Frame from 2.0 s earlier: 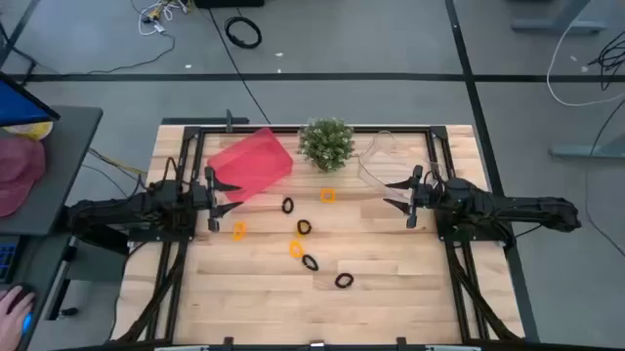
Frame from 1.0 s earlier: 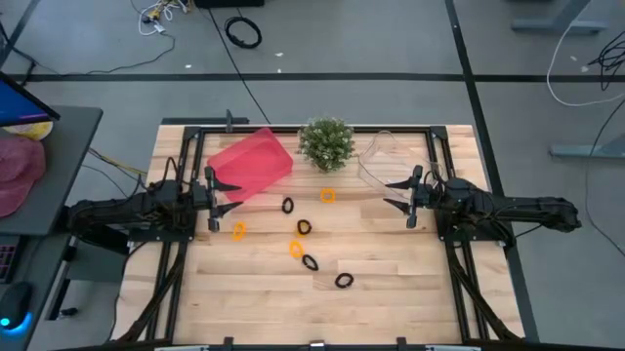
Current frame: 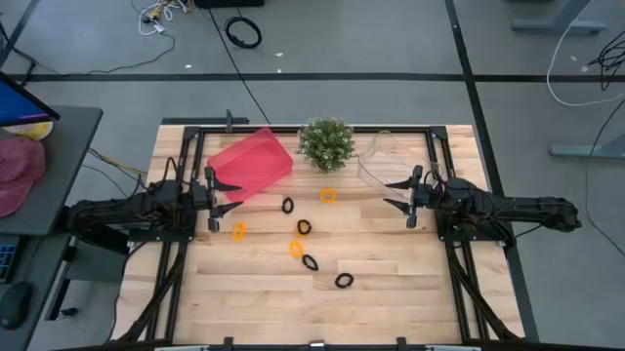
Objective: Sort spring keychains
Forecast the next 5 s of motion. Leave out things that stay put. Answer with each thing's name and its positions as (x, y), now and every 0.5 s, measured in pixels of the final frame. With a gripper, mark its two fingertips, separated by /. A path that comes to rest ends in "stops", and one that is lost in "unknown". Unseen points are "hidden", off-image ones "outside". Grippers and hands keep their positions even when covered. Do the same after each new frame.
robot's right gripper: (383, 198)/(385, 186) (383, 198)/(385, 186) (383, 198)/(385, 186) (383, 198)/(385, 185) (396, 187)/(402, 173) (487, 178)/(488, 161) (503, 169)/(502, 150) (430, 138)/(429, 121) (389, 147)/(389, 130) (365, 176)/(366, 162) (358, 218)/(357, 204)

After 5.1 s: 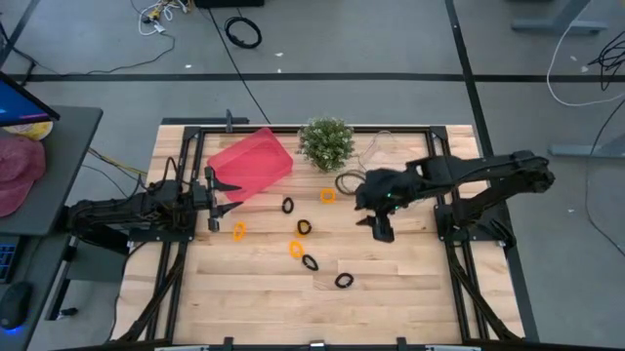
robot's right gripper: (358, 224)/(357, 211) (362, 257)/(359, 242) (344, 271)/(340, 256) (347, 273)/(341, 260) (346, 272)/(341, 260) (343, 274)/(337, 261) (344, 279)/(339, 268) (347, 274)/(346, 272) (356, 233)/(355, 232) (375, 171)/(375, 171) (383, 152)/(383, 151)

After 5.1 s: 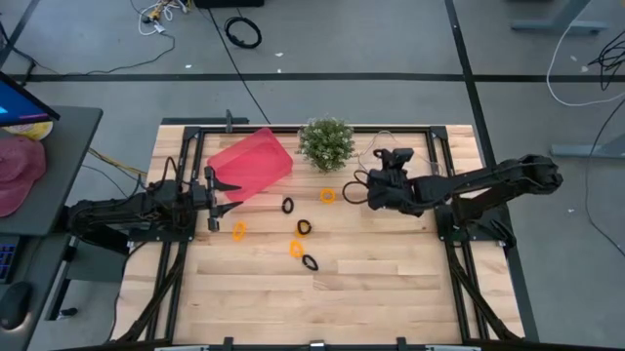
robot's right gripper: (384, 151)/(384, 151) (391, 151)/(391, 151) (390, 153)/(393, 148) (389, 154)/(393, 148) (385, 169)/(389, 163) (365, 187)/(368, 179) (341, 214)/(340, 205) (329, 242)/(327, 232) (322, 266)/(319, 257) (315, 276)/(312, 267) (314, 271)/(313, 263)

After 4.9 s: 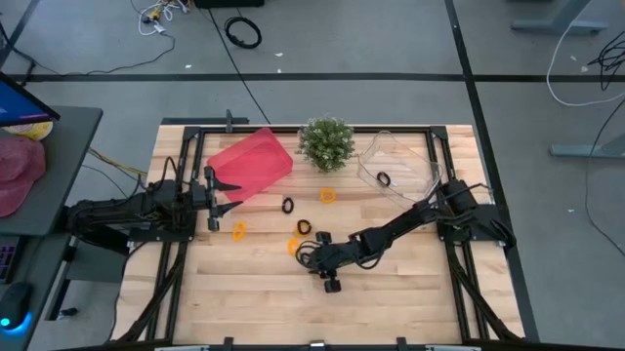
robot's right gripper: (313, 272)/(312, 264) (316, 264)/(316, 263) (327, 250)/(327, 249) (356, 209)/(356, 208) (370, 182)/(370, 181) (381, 159)/(382, 158) (386, 152)/(386, 151) (387, 151)/(389, 148) (385, 152)/(389, 147) (375, 150)/(378, 145) (362, 159)/(364, 154)

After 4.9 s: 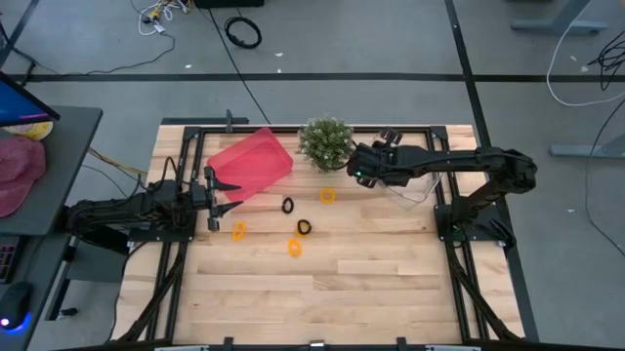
robot's left gripper: (242, 188)/(243, 201) (242, 188)/(243, 201) (242, 188)/(243, 201) (242, 188)/(243, 201) (242, 188)/(243, 201) (242, 188)/(243, 201) (242, 188)/(243, 201) (242, 188)/(243, 201) (241, 187)/(243, 201) (237, 182)/(239, 195) (203, 194)/(197, 210)
robot's right gripper: (369, 153)/(372, 147) (359, 182)/(358, 175) (395, 180)/(394, 173) (417, 195)/(415, 187) (430, 203)/(427, 196) (410, 208)/(408, 201) (391, 207)/(390, 201) stops

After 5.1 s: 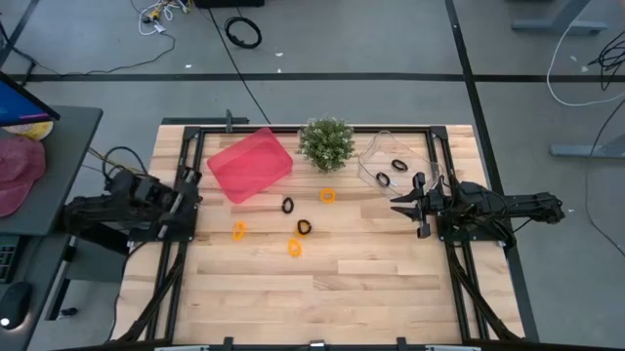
robot's left gripper: (201, 203)/(192, 220) (251, 225)/(245, 240) (246, 232)/(249, 243) (240, 230)/(247, 238) (239, 235)/(245, 241) (245, 238)/(245, 239) (276, 206)/(276, 206) (262, 177)/(263, 178) (256, 164)/(256, 165) (252, 160)/(254, 162) (252, 161)/(257, 167)

